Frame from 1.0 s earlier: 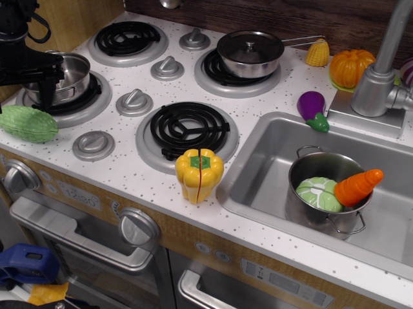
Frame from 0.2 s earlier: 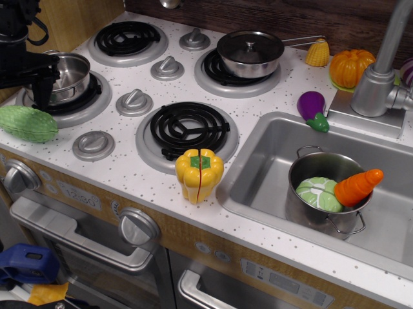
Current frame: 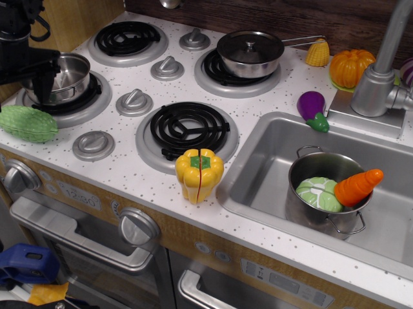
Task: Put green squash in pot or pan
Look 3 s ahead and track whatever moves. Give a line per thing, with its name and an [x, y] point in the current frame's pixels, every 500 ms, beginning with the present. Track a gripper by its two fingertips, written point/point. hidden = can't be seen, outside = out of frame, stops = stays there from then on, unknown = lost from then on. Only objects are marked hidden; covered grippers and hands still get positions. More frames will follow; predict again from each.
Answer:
bumpy green squash: [27, 124] [27, 124] [26, 124] [20, 112] [8, 91] [24, 65] [45, 69]
black robot gripper: [43, 104]/[0, 113] [45, 106]/[2, 120] [44, 117]/[4, 133] [36, 109]/[3, 124] [21, 91]/[0, 101] [39, 62]/[8, 72] [63, 61]/[21, 72]

